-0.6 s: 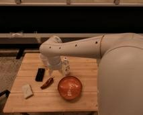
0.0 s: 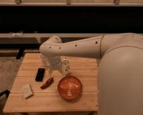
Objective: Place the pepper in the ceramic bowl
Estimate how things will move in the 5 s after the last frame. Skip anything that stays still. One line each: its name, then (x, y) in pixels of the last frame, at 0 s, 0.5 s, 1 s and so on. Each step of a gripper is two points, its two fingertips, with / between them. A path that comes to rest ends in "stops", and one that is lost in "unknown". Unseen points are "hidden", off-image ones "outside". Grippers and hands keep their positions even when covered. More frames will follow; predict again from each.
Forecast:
dark red chili pepper: (47, 83) (47, 83) (47, 83) (47, 83) (47, 83) (47, 83) (47, 83) (47, 83) (47, 85) (48, 83) (54, 79)
robot's right gripper: (50, 75)/(64, 74) (50, 75)/(64, 74) (50, 75)/(64, 74) (50, 75)/(64, 74) (46, 75)/(60, 74) (41, 76)/(54, 76) (43, 77)/(55, 78) (45, 79)/(57, 81) (46, 81)/(52, 82) (49, 80)/(49, 80) (54, 75)/(55, 75)

